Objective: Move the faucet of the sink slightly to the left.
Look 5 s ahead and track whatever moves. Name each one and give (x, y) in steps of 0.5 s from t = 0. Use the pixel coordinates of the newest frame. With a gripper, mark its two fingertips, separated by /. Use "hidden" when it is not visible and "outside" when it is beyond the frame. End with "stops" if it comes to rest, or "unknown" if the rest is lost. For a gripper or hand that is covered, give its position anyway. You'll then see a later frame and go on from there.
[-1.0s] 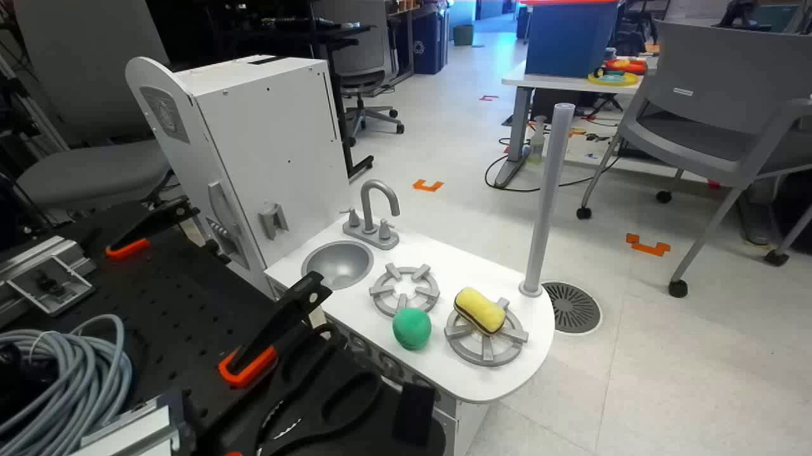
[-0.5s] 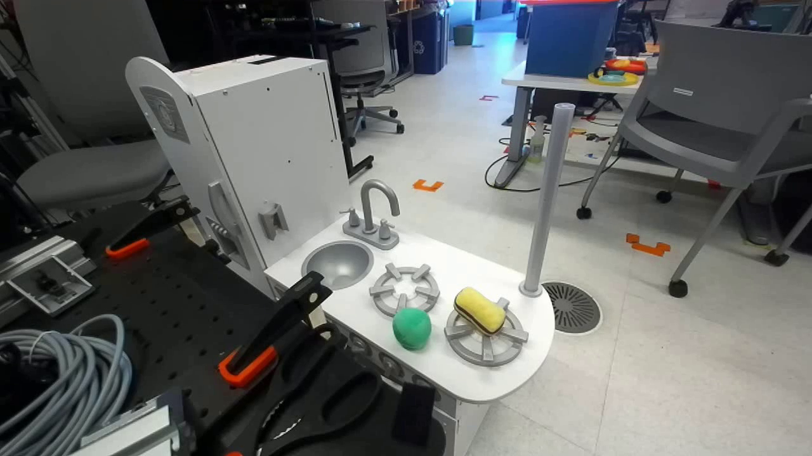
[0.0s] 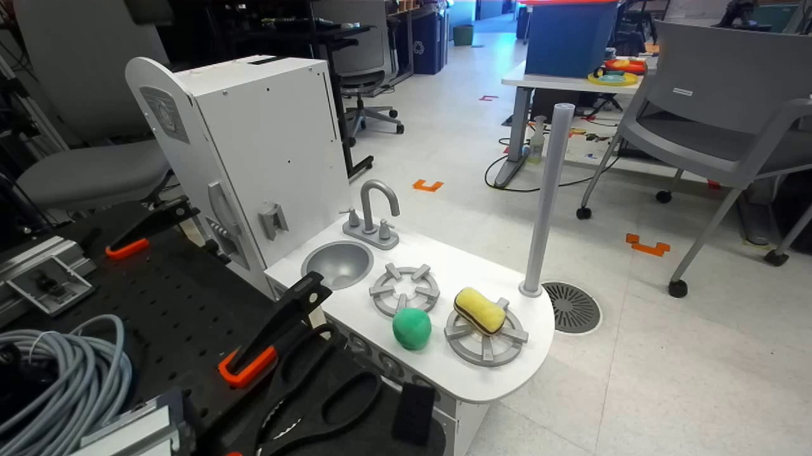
gray toy faucet spout: (378, 204) (378, 204) (378, 204) (378, 204) (378, 204) (377, 205) (375, 206) (367, 207) (358, 207) stops
robot gripper: outside (298, 141)/(344, 144) (317, 158)/(361, 162) (340, 180)/(382, 184) (364, 202)/(403, 206) (362, 207)/(401, 211) (356, 210)/(395, 214) (340, 224)/(380, 227) (310, 232)/(351, 238) (303, 231)/(344, 240) (318, 234)/(360, 246)

